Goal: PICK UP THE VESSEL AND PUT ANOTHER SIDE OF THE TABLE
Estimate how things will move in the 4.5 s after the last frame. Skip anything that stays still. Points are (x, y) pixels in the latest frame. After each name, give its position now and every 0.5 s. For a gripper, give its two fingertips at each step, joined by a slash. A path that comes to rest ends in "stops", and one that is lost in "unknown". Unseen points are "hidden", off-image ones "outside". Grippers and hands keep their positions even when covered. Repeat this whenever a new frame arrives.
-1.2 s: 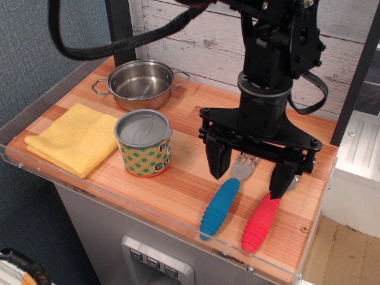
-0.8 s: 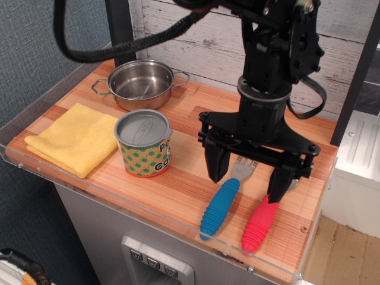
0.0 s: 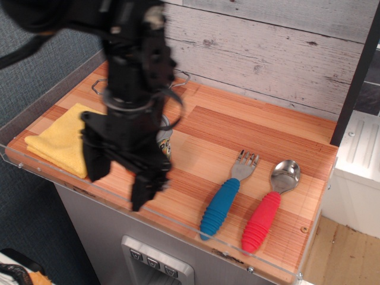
patterned can with gray lid: (144, 143) (144, 143) (145, 143) (176, 133) (202, 123) (227, 114) (250, 110) (260, 109) stops
black robot gripper: (95, 180)/(137, 210) (87, 161)/(116, 191) (96, 142)/(119, 169) (132, 126)/(155, 154) (160, 114)/(184, 141) (187, 104)/(213, 130) (212, 99)/(238, 124) (216, 96)/(245, 121) (198, 92)/(230, 114) (160, 80)/(197, 92)

